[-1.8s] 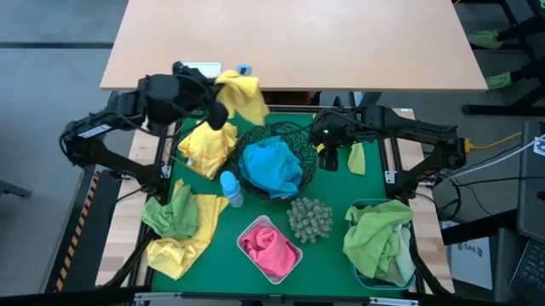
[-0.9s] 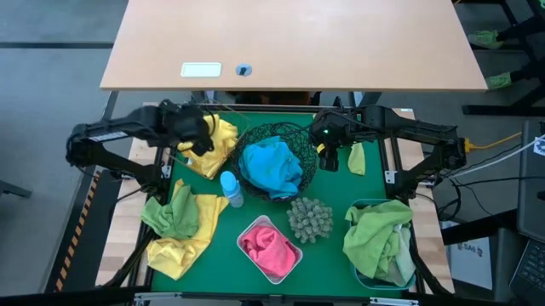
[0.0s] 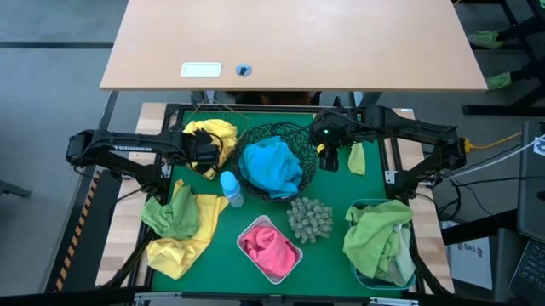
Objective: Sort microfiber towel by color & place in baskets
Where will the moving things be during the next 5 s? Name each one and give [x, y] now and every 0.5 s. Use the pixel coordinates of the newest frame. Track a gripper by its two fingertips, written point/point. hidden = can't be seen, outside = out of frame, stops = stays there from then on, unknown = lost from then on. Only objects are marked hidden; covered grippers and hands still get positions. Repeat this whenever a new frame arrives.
light lime towel: [344, 140] [344, 140] [344, 140] [344, 140] [344, 140] [344, 140] [344, 140] [344, 140] [336, 140] [328, 140] [338, 161]
robot's left gripper: [195, 142]/[197, 144] [195, 147]/[200, 154] [203, 146]/[209, 153] [204, 152]/[210, 160] [203, 150]/[209, 157] [208, 150]/[215, 155] [210, 149]/[217, 155] stops
robot's right gripper: [316, 151]/[317, 138] [319, 143]/[321, 130] [336, 129]/[342, 119] [348, 140]/[354, 131] [347, 142]/[353, 133] [347, 141]/[353, 132] [344, 143]/[350, 135] [345, 141]/[346, 139] [343, 140]/[343, 140] [337, 121]/[337, 121] [357, 143]/[357, 143]

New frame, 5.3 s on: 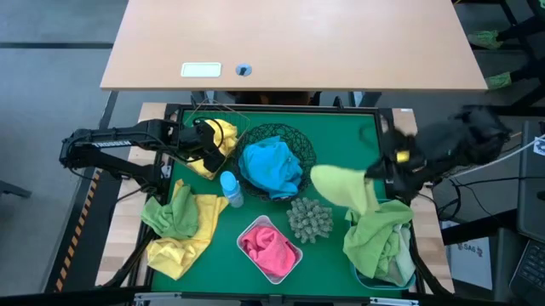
light lime towel: [346, 187] [362, 248] [369, 248] [376, 243] [375, 248] [373, 253] [372, 247] stops
robot's right gripper: [360, 174]/[360, 174] [383, 234]/[383, 234] [407, 250]/[407, 250] [381, 233]/[381, 233] [363, 239]/[363, 239] [356, 237]/[356, 237] [354, 226]/[355, 226] [361, 233]/[361, 232] [361, 233]/[364, 225] [368, 216]/[371, 208] [379, 218]/[381, 208]

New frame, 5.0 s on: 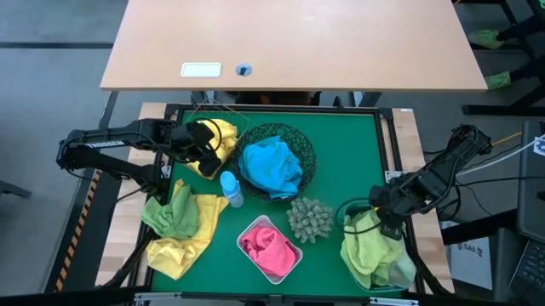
robot's left gripper: [215, 155]/[221, 161] [207, 182]/[211, 187] [193, 204]/[198, 209] [184, 237]/[188, 246] [183, 250]/[186, 259] [183, 250]/[187, 260] [182, 248]/[185, 258] [181, 249]/[184, 259] [183, 245]/[187, 254] [187, 247]/[189, 254] [193, 253]/[193, 254]

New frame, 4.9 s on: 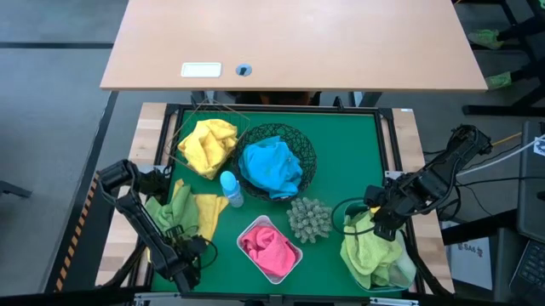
yellow towel 2: [179, 251] [191, 247] [198, 234] [197, 184] [193, 139] [186, 118] [192, 118] [207, 136] [215, 139] stops
robot's left gripper: [190, 253]/[190, 253] [203, 248]/[203, 249] [208, 227]/[208, 227] [200, 178]/[200, 178] [182, 125]/[182, 125] [177, 107]/[177, 107] [189, 104]/[189, 104] [212, 119]/[212, 119] [221, 133]/[221, 133] [219, 133]/[222, 135] [215, 131]/[221, 136]
robot's right gripper: [371, 220]/[373, 210] [371, 220]/[373, 211] [371, 220]/[373, 211] [371, 220]/[373, 211] [369, 218]/[372, 209] [360, 227]/[360, 217] [346, 236]/[342, 225] stops

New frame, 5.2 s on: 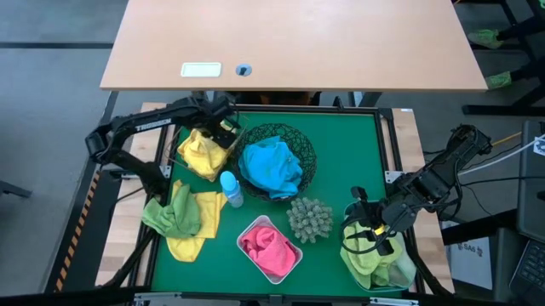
robot's left gripper: [215, 132]/[221, 137] [213, 129]/[219, 133] [209, 129]/[215, 133] [183, 172]/[189, 174] [178, 191]/[186, 194] [178, 208]/[186, 213] [176, 215]/[184, 220] [174, 217]/[182, 222] [176, 214]/[184, 217] [179, 212]/[186, 215] [187, 210]/[187, 210]

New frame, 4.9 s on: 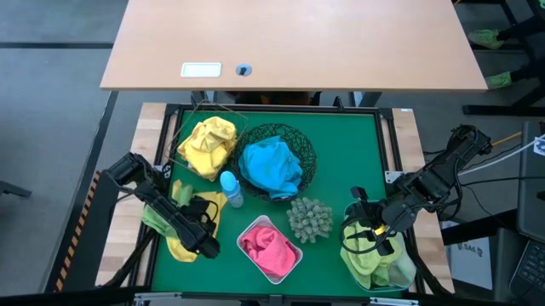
green towel: [174, 213] [174, 212] [206, 224] [238, 233] [268, 228] [269, 228] [270, 228] [274, 228] [305, 223] [340, 223] [365, 230]
robot's left gripper: [185, 211]/[186, 211] [191, 215]/[191, 215] [218, 233]/[218, 233] [256, 236]/[256, 236] [284, 217]/[284, 217] [290, 208]/[290, 208] stops
robot's right gripper: [346, 237]/[342, 226] [346, 237]/[342, 226] [346, 237]/[342, 226] [335, 234]/[331, 221] [325, 227]/[323, 213] [295, 208]/[296, 195] [288, 220]/[286, 207] [290, 220]/[289, 218] [322, 216]/[322, 215] [380, 210]/[380, 210] [411, 219]/[410, 219]

